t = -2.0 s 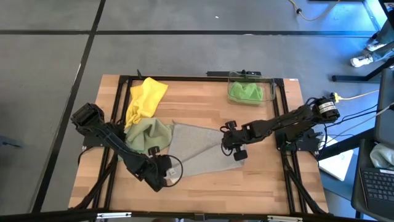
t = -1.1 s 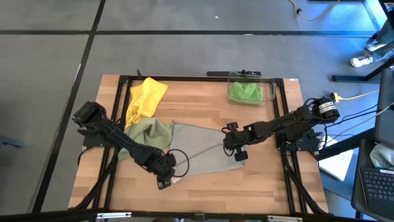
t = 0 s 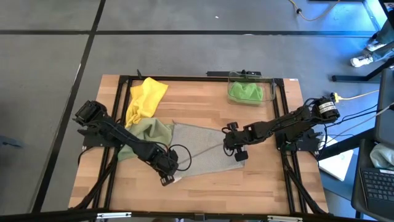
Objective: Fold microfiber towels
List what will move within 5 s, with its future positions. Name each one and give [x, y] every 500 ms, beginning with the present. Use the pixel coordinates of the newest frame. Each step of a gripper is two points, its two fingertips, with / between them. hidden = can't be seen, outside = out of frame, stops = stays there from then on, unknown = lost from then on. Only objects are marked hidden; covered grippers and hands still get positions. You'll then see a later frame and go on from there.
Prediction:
gray microfiber towel: [203, 150] [203, 149] [205, 147] [206, 146] [207, 144] stops
robot's left gripper: [167, 171]/[167, 171] [165, 170]/[165, 170] [174, 142]/[174, 142] [176, 128]/[176, 128] [176, 132]/[176, 133] [176, 129]/[176, 129] [176, 125]/[176, 125] [173, 126]/[173, 129] [172, 124]/[173, 127] [197, 139]/[197, 142] [210, 143]/[210, 147]
robot's right gripper: [228, 144]/[228, 144] [234, 143]/[234, 143] [242, 140]/[242, 140] [243, 136]/[243, 135] [243, 134]/[243, 134] [243, 133]/[243, 133] [243, 131]/[243, 130] [243, 131]/[243, 129] [242, 133]/[243, 127] [246, 140]/[247, 134] [239, 163]/[238, 157]

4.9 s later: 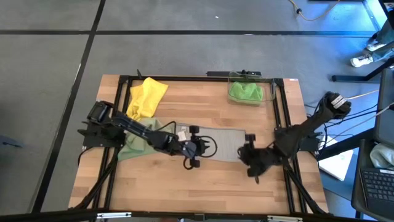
gray microfiber towel: [207, 142] [207, 142] [207, 142] [207, 142] [207, 143] [206, 149] [205, 158] [204, 164] stops
robot's left gripper: [209, 143]/[209, 146] [220, 149]/[220, 153] [229, 149]/[229, 153] [229, 150]/[229, 153] [230, 154]/[229, 159] [228, 164]/[227, 170] [221, 181]/[220, 187] [215, 187]/[215, 194] [215, 190]/[214, 196] [213, 198]/[210, 203] [217, 193]/[214, 198]
robot's right gripper: [238, 157]/[237, 151] [242, 166]/[241, 158] [243, 163]/[243, 158] [244, 158]/[244, 155] [241, 159]/[241, 158] [239, 173]/[239, 173] [229, 192]/[229, 191] [220, 203]/[220, 201] [221, 207]/[218, 202] [225, 202]/[221, 191] [240, 185]/[238, 176]

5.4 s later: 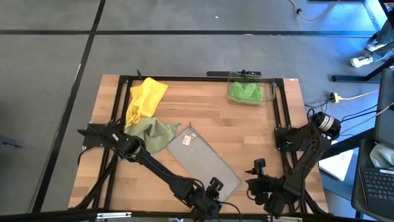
robot's left gripper: [218, 199]/[215, 203] [220, 200]/[216, 205] [219, 204]/[216, 209] [219, 204]/[215, 208] [220, 202]/[217, 206] [221, 200]/[217, 205] [220, 195]/[217, 199] [223, 192]/[220, 197] stops
robot's right gripper: [246, 181]/[246, 172] [247, 187]/[246, 178] [245, 194]/[242, 186] [238, 192]/[236, 184] [238, 191]/[236, 184] [238, 190]/[236, 185] [238, 190]/[236, 185] [238, 189]/[236, 185] [239, 188]/[237, 183] [244, 186]/[242, 182] [243, 188]/[241, 183]

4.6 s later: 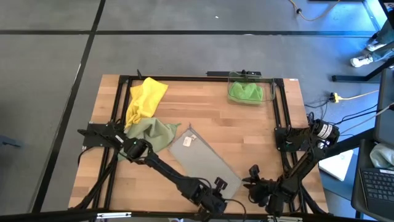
gray microfiber towel: [204, 165] [204, 165] [204, 165] [204, 165] [203, 163] [200, 160] [197, 156] [195, 154] stops
robot's left gripper: [222, 201]/[222, 201] [220, 197]/[220, 197] [221, 196]/[221, 196] [220, 193]/[220, 193] [218, 191]/[218, 191] [211, 181]/[211, 181] [202, 167]/[202, 167] [196, 158]/[196, 158] [195, 158]/[195, 158] [195, 155]/[195, 155] [182, 146]/[182, 146]
robot's right gripper: [244, 185]/[242, 180] [245, 192]/[243, 187] [242, 193]/[240, 187] [241, 195]/[238, 186] [240, 191]/[238, 185] [238, 180]/[239, 175] [240, 179]/[241, 173] stops

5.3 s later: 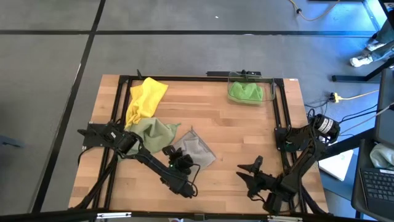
robot's right gripper: [236, 172]/[237, 166] [218, 165]/[217, 159] [203, 143]/[200, 137] [197, 140]/[193, 135] [199, 144]/[194, 136] [200, 145]/[196, 138] [200, 145]/[198, 142] [197, 141]/[196, 141] [193, 136]/[193, 136] [192, 139]/[192, 138] [191, 140]/[188, 136]

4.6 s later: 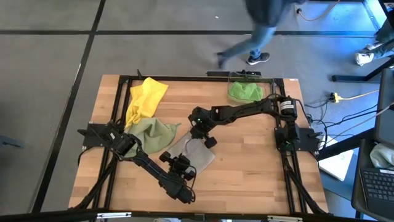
robot's left gripper: [182, 154]/[182, 154] [180, 155]/[182, 157] [172, 159]/[173, 161] [182, 161]/[184, 163] [180, 171]/[181, 173] [179, 174]/[180, 176] stops
robot's right gripper: [193, 139]/[192, 138] [190, 140]/[187, 135] [191, 141]/[187, 134] [203, 154]/[198, 148] [206, 166]/[201, 160] [205, 171]/[201, 165] [207, 171]/[203, 166] [203, 168]/[200, 162] [206, 163]/[203, 158] [204, 163]/[202, 158] [202, 162]/[201, 160]

